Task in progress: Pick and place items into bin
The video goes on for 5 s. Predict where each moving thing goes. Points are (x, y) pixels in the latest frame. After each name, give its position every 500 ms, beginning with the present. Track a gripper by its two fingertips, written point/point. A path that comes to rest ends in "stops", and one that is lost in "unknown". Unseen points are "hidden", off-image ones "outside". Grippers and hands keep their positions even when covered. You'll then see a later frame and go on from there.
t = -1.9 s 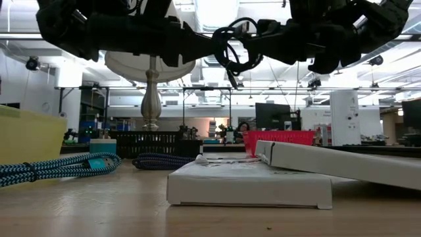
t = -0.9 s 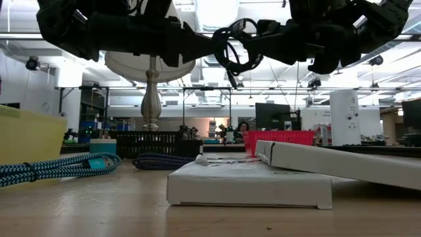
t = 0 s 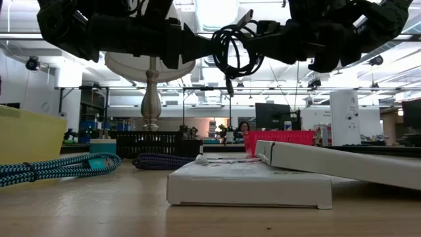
black coiled cable: (237, 50) (236, 51) (235, 53) (230, 58) (222, 62) (205, 50) (187, 38) (150, 33) (113, 34) (66, 39) (27, 57)
robot's left gripper: (219, 46)/(219, 46) (218, 46)/(219, 46) (217, 49)/(217, 49) (212, 53)/(212, 53) (206, 57)/(206, 57) (200, 53)/(199, 53) (172, 28)/(172, 28) (140, 17)/(139, 17) (111, 26)/(110, 26) (78, 28)/(77, 27) (19, 51)/(19, 50)
robot's right gripper: (243, 47)/(242, 47) (247, 55)/(241, 53) (242, 72)/(237, 69) (247, 74)/(241, 71) (249, 78)/(243, 75) stops

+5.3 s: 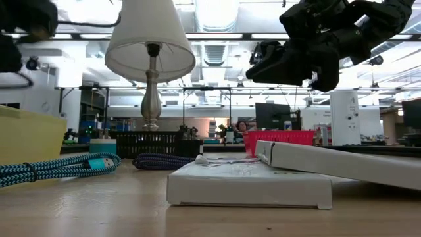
robot's left gripper: outside outside outside outside outside (88, 58)/(86, 57) (108, 65)/(100, 62) (133, 57)/(117, 54) (146, 66)/(128, 61) (85, 93)/(77, 66) (53, 122)/(49, 102)

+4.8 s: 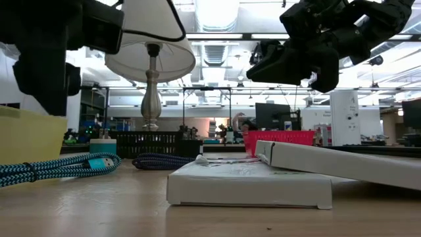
robot's left gripper: (60, 111)/(58, 87) (59, 138)/(53, 123) (72, 146)/(69, 134) (89, 146)/(90, 135) (84, 163)/(86, 156) (101, 145)/(103, 137) (104, 155)/(107, 151) (89, 159)/(93, 158) (73, 165)/(72, 163) (75, 165)/(72, 163) (72, 171)/(70, 171)

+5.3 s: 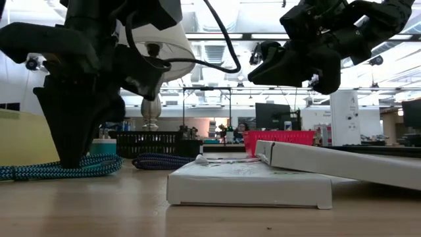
teal braided cable: (58, 169) (72, 152) (91, 122) (92, 84) (70, 60) (38, 71) (25, 91) (24, 104) hidden hidden hidden
robot's left gripper: (72, 169)/(72, 169) (97, 145)/(97, 145) (129, 104)/(129, 104) (134, 65)/(134, 65) (101, 48)/(101, 48) (51, 69)/(51, 69) (17, 90)/(17, 90) (16, 102)/(16, 102) (17, 101)/(13, 103) (39, 94)/(30, 97) (138, 78)/(132, 78)

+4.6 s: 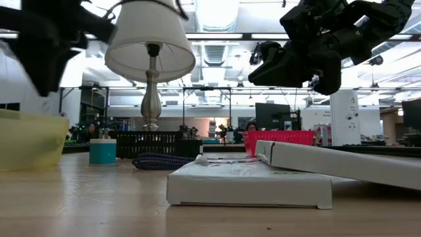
purple braided cable: (191, 161) (191, 161) (191, 161) (191, 161) (191, 161) (191, 161) (191, 162) (190, 160) (190, 159) (191, 134) (181, 90)
robot's left gripper: (54, 92)/(46, 94) (156, 67)/(150, 65) (167, 80)/(158, 79) (169, 110)/(159, 111) (163, 145)/(151, 153) (164, 157)/(154, 167) (162, 163)/(155, 169) (160, 166)/(156, 169) (155, 166)/(155, 166) (163, 133)/(163, 133) (135, 98)/(135, 98)

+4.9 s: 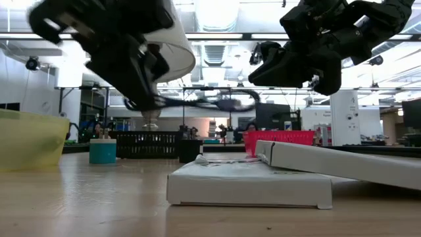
purple braided cable: (193, 102) (133, 58) (76, 82) (33, 80) hidden hidden hidden hidden hidden hidden hidden
robot's left gripper: (150, 106)/(150, 106) (95, 58)/(95, 58) (44, 70)/(44, 69) outside outside outside (23, 46)/(21, 43) (103, 65)/(100, 66) (137, 102)/(124, 111) (128, 127)/(112, 136) (124, 133)/(106, 141)

